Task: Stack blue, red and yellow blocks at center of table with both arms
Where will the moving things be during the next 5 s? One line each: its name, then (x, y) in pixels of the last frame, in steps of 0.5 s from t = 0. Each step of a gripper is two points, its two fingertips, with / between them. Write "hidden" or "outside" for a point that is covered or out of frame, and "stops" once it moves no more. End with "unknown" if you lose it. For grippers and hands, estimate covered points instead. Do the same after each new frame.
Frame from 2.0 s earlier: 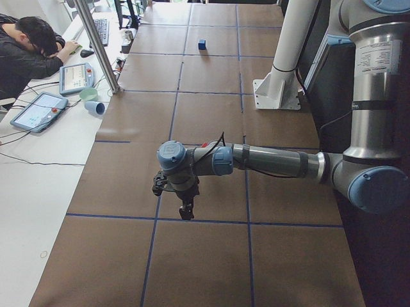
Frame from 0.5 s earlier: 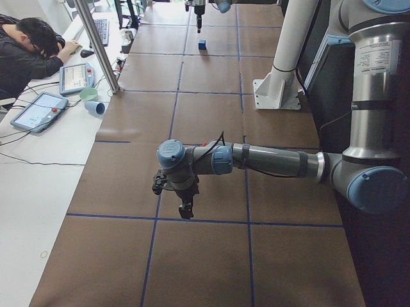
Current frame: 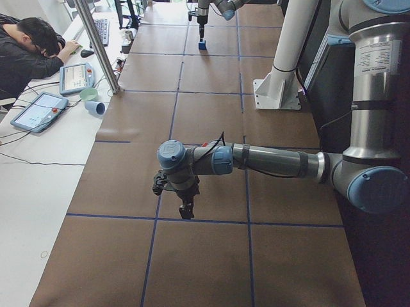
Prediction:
blue block: (202, 45) (202, 45) (200, 50) (195, 56) (195, 67) (197, 80) (199, 89) stops
robot's left gripper: (192, 216)/(197, 195) (192, 216)/(197, 195) (192, 216)/(197, 195) (192, 216)/(197, 195) (192, 216)/(197, 195) (192, 217)/(198, 196) (192, 217)/(197, 195) (192, 216)/(197, 195) (182, 207)/(189, 187) (164, 193)/(174, 174) (168, 181)/(179, 165)
robot's right gripper: (202, 43)/(201, 36) (204, 46)/(203, 40) (203, 49)/(202, 45) (197, 55)/(196, 51) (197, 76)/(197, 71) (200, 92)/(200, 87) (201, 94)/(202, 88) (192, 86)/(193, 78) (176, 59)/(176, 50) (178, 23)/(174, 16) (196, 4)/outside

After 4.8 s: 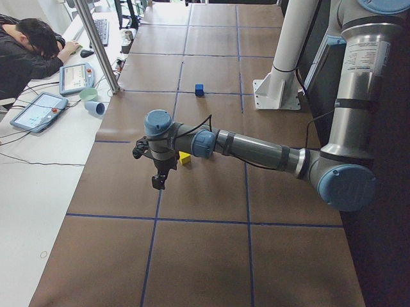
red block: hidden hidden (206, 150) (206, 150) (206, 150) (207, 150) (204, 129) (202, 109) (201, 94) (201, 85) (201, 81)
robot's left gripper: (163, 188)/(174, 170) (177, 166)/(186, 151) (192, 153)/(200, 139) (203, 155)/(210, 142) (203, 156)/(210, 143) (204, 154)/(209, 144) (205, 146)/(209, 138) (200, 119)/(203, 112) (197, 93)/(198, 87) (199, 84)/(199, 78) (201, 85)/(201, 80)
robot's right gripper: (187, 8)/(182, 3) (205, 4)/outside stops

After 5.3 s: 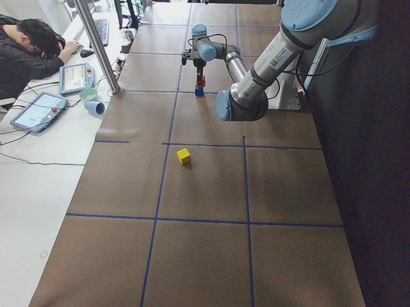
robot's left gripper: (200, 85)/(201, 80) (199, 86)/(200, 80) (198, 87)/(199, 82) (197, 88)/(198, 80) (190, 88)/(192, 77) (176, 115)/(184, 103) (170, 141)/(184, 131) (172, 149)/(188, 141) (175, 154)/(190, 146) (176, 157)/(191, 149) (178, 160)/(190, 153)

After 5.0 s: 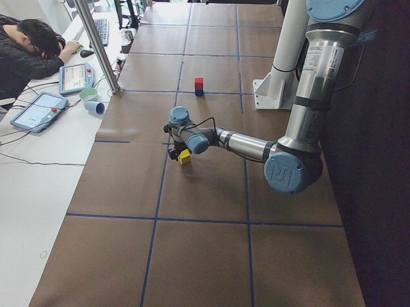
yellow block: (184, 156) (185, 139) (186, 123) (191, 105) (202, 84) (201, 80) (200, 77) stops
robot's left gripper: (178, 160)/(190, 153) (180, 154)/(188, 149) (179, 137)/(185, 130) (190, 107)/(194, 101) (200, 90)/(202, 84) (200, 81)/(201, 75) (199, 78)/(200, 73) (198, 79)/(198, 74) stops

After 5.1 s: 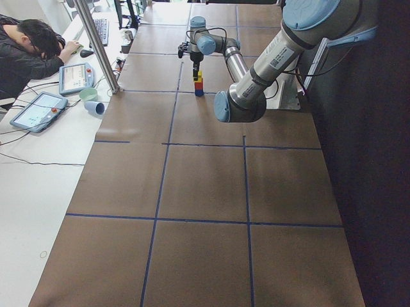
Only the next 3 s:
robot's left gripper: (196, 81)/(197, 75) (196, 81)/(197, 74) (194, 78)/(195, 68) (185, 90)/(189, 79) (168, 132)/(178, 119) (175, 189)/(184, 170) (194, 216)/(199, 195)

